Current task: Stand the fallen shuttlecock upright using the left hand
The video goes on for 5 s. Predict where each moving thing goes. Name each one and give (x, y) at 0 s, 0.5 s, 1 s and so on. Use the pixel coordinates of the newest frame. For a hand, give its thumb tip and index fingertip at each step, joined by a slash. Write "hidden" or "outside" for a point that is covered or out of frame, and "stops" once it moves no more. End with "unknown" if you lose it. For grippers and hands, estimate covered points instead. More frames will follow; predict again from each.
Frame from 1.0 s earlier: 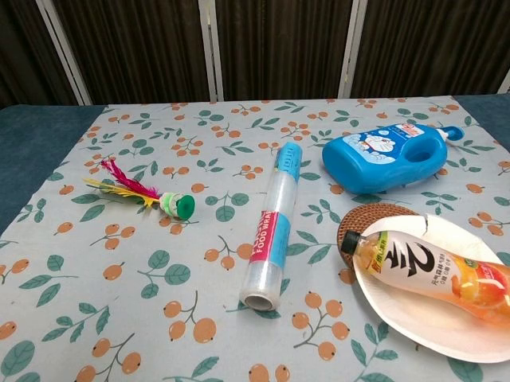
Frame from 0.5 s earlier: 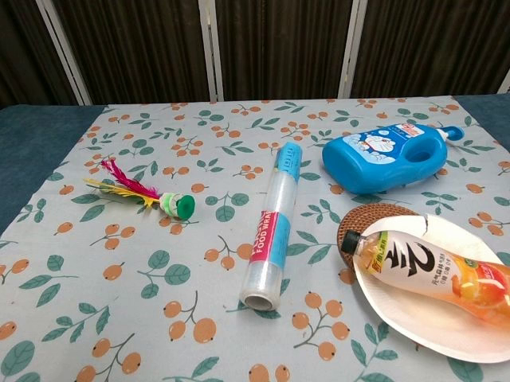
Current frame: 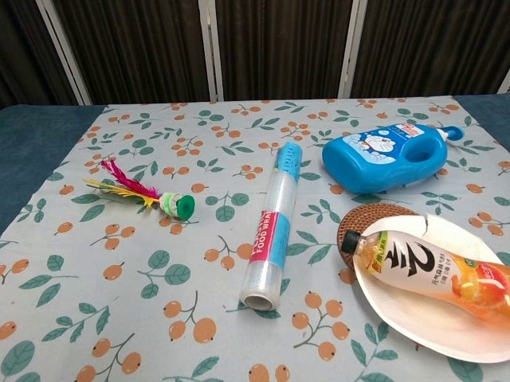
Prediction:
feathered shuttlecock with green base: (147, 193) (147, 193) (147, 193) (147, 193) (147, 193) (146, 194) (143, 195) (143, 191) (146, 168) (140, 129) (144, 131)
left robot hand: outside (0, 170)/(9, 149) (55, 181)/(61, 167) (88, 190)/(94, 177) (95, 189)/(99, 180) (96, 190)/(98, 183) (94, 189)/(96, 183) (97, 176)/(99, 171) (108, 140)/(110, 135) (121, 97)/(125, 91) (116, 88)/(121, 83)

